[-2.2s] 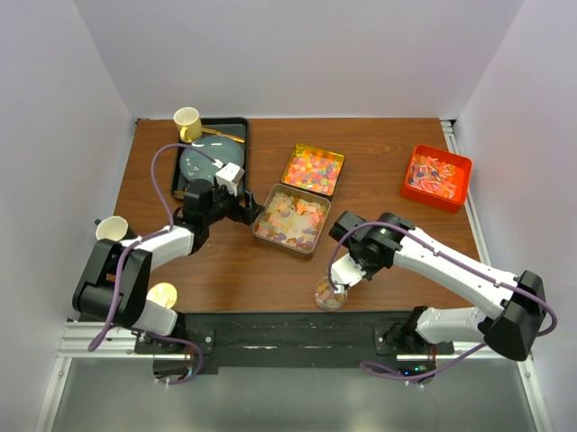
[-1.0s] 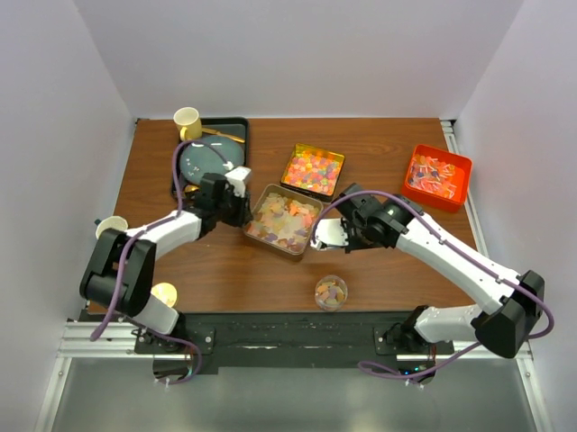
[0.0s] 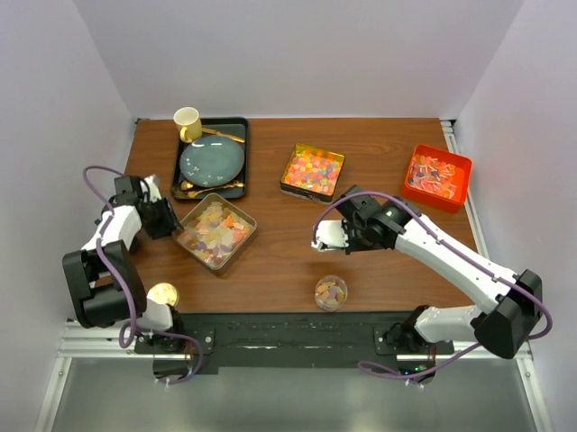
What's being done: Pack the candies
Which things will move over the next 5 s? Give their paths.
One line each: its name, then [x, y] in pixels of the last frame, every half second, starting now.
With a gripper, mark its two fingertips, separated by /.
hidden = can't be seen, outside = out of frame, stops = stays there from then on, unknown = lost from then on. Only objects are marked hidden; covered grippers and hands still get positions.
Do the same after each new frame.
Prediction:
gold tin of bright candies: [312, 172] [312, 172] [312, 172] [312, 173] [313, 198] [314, 211] [315, 216] stops
metal scoop: [334, 243] [349, 209] [362, 188] [369, 185] [365, 184] [353, 197] [336, 207] [319, 201] stops
robot's left gripper: [173, 233]/[182, 229] [209, 187]/[224, 188] [261, 162]/[274, 165] [283, 171]/[293, 173] [282, 201]/[286, 202] [280, 215]/[288, 219] [283, 197]/[290, 202] [295, 198]/[299, 200] [301, 199]/[301, 199] [299, 201]/[299, 201] [298, 204]/[298, 204]
robot's right gripper: [370, 238]/[370, 235] [382, 223]/[383, 220] [393, 207]/[395, 204] [399, 207]/[401, 205] [391, 203]/[393, 201] [376, 213]/[377, 210] [372, 201]/[372, 199] [346, 198]/[346, 195] [340, 204]/[340, 200] [343, 202]/[347, 189] [332, 207]/[334, 195]

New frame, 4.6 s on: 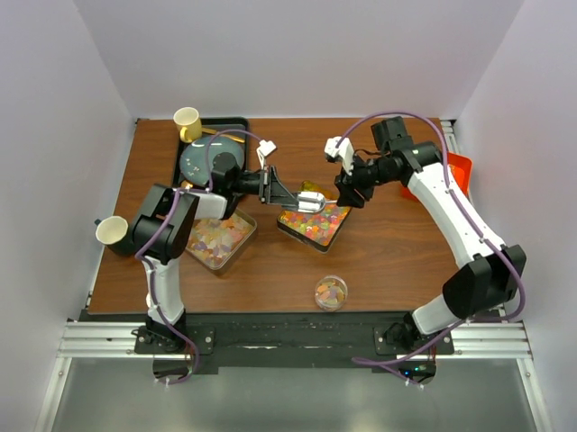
gold tin of bright candies: [315, 216] [315, 216] [315, 216] [315, 216] [315, 216] [315, 216] [315, 216] [313, 216] [309, 214] [304, 213] [301, 212]
metal scoop: [316, 202] [315, 203] [315, 200] [331, 188] [342, 191] [343, 205] [338, 208] [324, 213] [307, 214] [296, 213] [294, 204]
robot's left gripper: [299, 203]/[299, 203] [298, 205]/[298, 205] [297, 206]/[298, 205] [275, 204]/[280, 210] [274, 227]/[281, 238] [275, 224]/[282, 234] [279, 226]/[285, 236] [282, 232]/[287, 241] [285, 230]/[289, 239] [280, 229]/[285, 237] [268, 216]/[274, 223]
robot's right gripper: [337, 203]/[341, 190] [332, 207]/[334, 197] [331, 203]/[332, 201] [355, 181]/[355, 179] [355, 176]/[354, 174] [358, 193]/[357, 191] [355, 202]/[354, 199] [346, 207]/[345, 205] [331, 216]/[331, 214] [315, 221]/[315, 219] [314, 219]/[314, 217]

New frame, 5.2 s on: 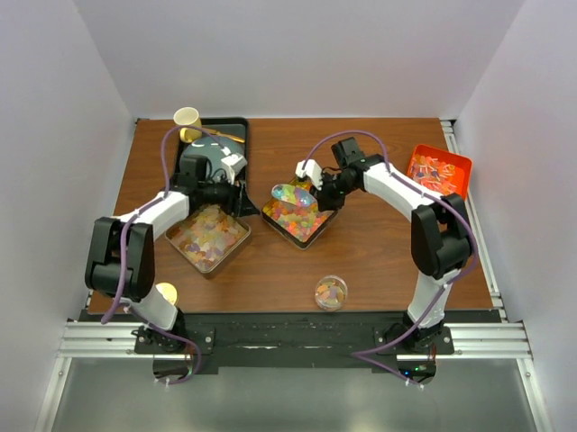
metal scoop: [298, 196] [320, 198] [351, 230] [352, 254] [352, 277] [347, 278] [342, 277] [370, 254] [381, 228] [390, 197] [383, 184]
robot's left gripper: [253, 206]/[260, 212] [250, 196]/[258, 202] [250, 191]/[258, 197] [251, 196]/[260, 202] [250, 195]/[259, 201] [251, 192]/[259, 199] [260, 194]/[269, 202] [288, 188]/[296, 196] [310, 186]/[318, 194] [322, 204]/[330, 213] [313, 215]/[321, 225]
robot's right gripper: [319, 209]/[319, 207] [346, 208]/[346, 205] [380, 236]/[380, 233] [384, 254]/[383, 251] [383, 257]/[382, 255] [384, 254]/[382, 252] [381, 251]/[380, 249] [411, 253]/[411, 250] [415, 250]/[417, 248] [413, 225]/[415, 224] [412, 191]/[415, 190]

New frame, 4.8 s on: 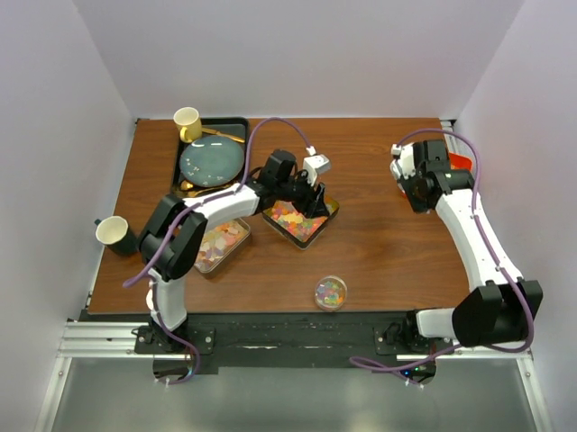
gold tin of bright candies: [300, 212] [300, 212] [300, 212] [300, 212] [300, 212] [300, 212] [300, 212] [300, 212] [300, 212] [300, 212] [285, 212]
red tray of lollipops: [437, 177] [437, 177] [437, 177] [437, 177] [437, 177] [437, 177] [437, 177] [437, 176] [430, 189] [385, 208] [355, 218]
metal scoop: [404, 177] [358, 192] [327, 209] [318, 220] [318, 216] [317, 218] [315, 221] [313, 226] [313, 226] [313, 226] [306, 233]
robot's left gripper: [321, 205]/[329, 214] [307, 214]/[315, 225] [299, 210]/[299, 213] [300, 213]/[300, 213] [300, 212]/[300, 212] [295, 214]/[295, 214] [293, 217]/[293, 217] [292, 219]/[292, 219] [291, 220]/[291, 220] [291, 220]/[291, 220] [287, 225]/[287, 225]
robot's right gripper: [419, 205]/[422, 204] [391, 193]/[393, 192] [355, 225]/[356, 223] [345, 230]/[346, 227] [350, 226]/[354, 213] [386, 207]/[396, 197] [404, 186]/[416, 178] [404, 193]/[414, 185] [400, 198]/[403, 196] [358, 231]/[359, 229] [333, 248]/[333, 245]

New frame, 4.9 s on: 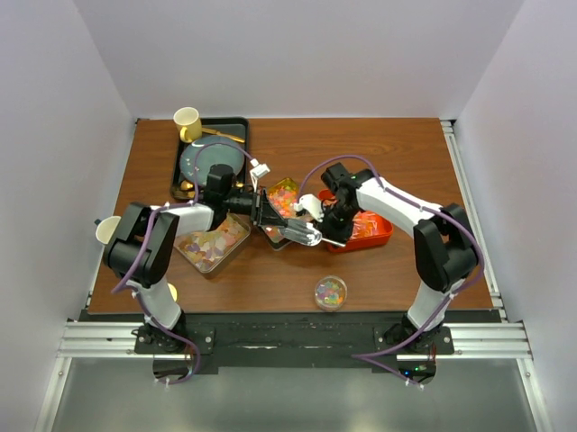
metal scoop: [307, 233] [305, 236] [305, 233] [305, 231] [302, 230] [319, 217] [337, 202] [355, 204] [373, 213] [368, 219] [347, 219]
robot's left gripper: [288, 224]/[288, 224] [286, 226]/[286, 226] [286, 226]/[286, 226] [287, 222]/[287, 222] [285, 221]/[285, 221] [283, 221]/[283, 221] [269, 212]/[273, 215] [287, 234]/[290, 243] [296, 247]/[300, 260] [302, 252]/[305, 265] [307, 244]/[310, 257]
robot's right gripper: [334, 246]/[334, 245] [357, 229]/[363, 212] [344, 236]/[346, 218] [324, 242]/[326, 224] [321, 244]/[321, 233] [318, 236]/[319, 232] [345, 209]/[345, 206] [386, 209]/[386, 206] [395, 207]/[394, 205] [389, 213]/[389, 211] [366, 218]/[366, 216]

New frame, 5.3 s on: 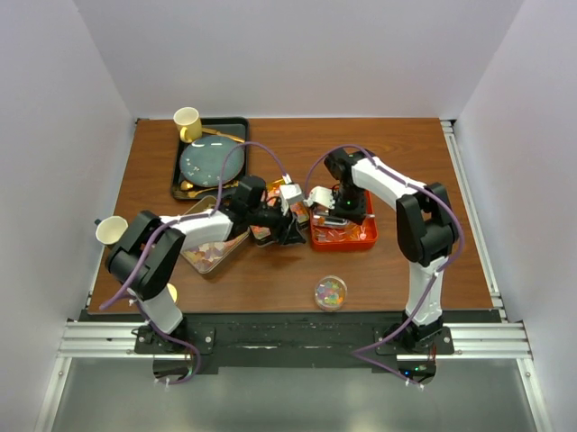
metal scoop: [335, 219] [340, 215] [348, 211] [359, 202] [367, 193] [361, 203] [353, 208] [347, 203] [340, 196] [311, 196] [299, 201]
robot's left gripper: [301, 228]/[305, 240] [286, 207]/[293, 217] [279, 201]/[286, 211] [279, 207]/[286, 216] [279, 206]/[286, 215] [279, 207]/[286, 216] [280, 211]/[287, 221] [282, 217]/[288, 226] [285, 201]/[289, 205] stops
robot's right gripper: [359, 223]/[359, 221] [350, 219]/[351, 217] [369, 216]/[369, 214] [390, 189]/[390, 187] [389, 185]/[389, 182] [385, 189]/[384, 187] [378, 195]/[377, 192] [381, 200]/[381, 198] [369, 200]/[369, 198] [339, 199]/[339, 197] [326, 206]/[326, 203]

